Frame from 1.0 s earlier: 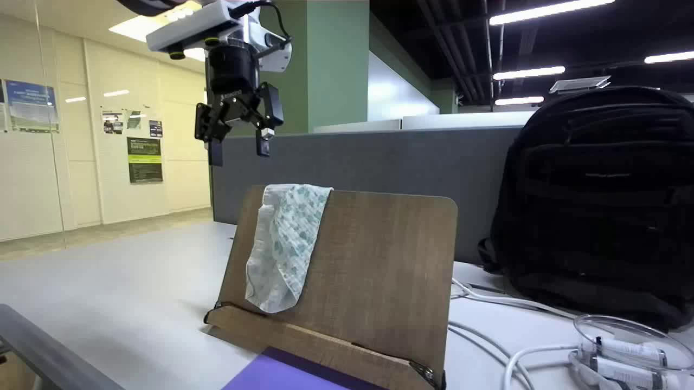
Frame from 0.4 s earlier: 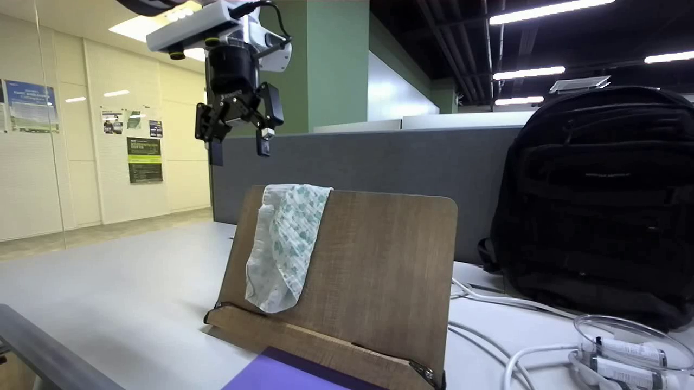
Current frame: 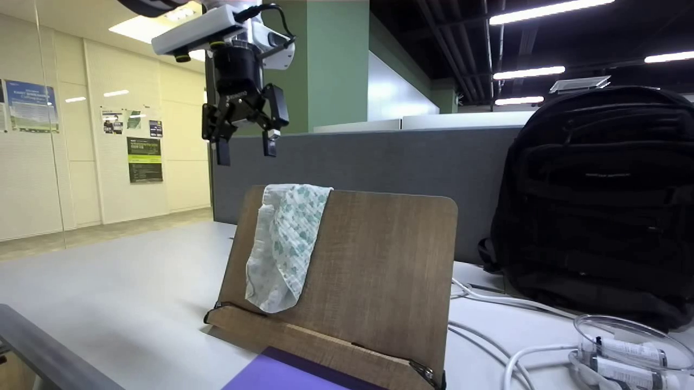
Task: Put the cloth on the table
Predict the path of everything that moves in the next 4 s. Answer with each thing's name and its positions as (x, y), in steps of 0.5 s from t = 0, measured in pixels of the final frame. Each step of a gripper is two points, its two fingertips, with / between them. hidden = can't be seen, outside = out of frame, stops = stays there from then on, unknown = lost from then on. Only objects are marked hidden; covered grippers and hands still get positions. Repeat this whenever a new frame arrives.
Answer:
white and green patterned cloth: (284, 244) (284, 244) (284, 244) (278, 247) (272, 245) (253, 219) (233, 216) (213, 236) (193, 256)
black robot gripper: (223, 165)/(270, 155) (254, 170)/(299, 165) (264, 187)/(309, 186) (274, 201)/(298, 202) (278, 202)/(286, 203) (255, 183)/(261, 184) (232, 184)/(237, 185) (212, 203)/(217, 204) (192, 222)/(196, 223)

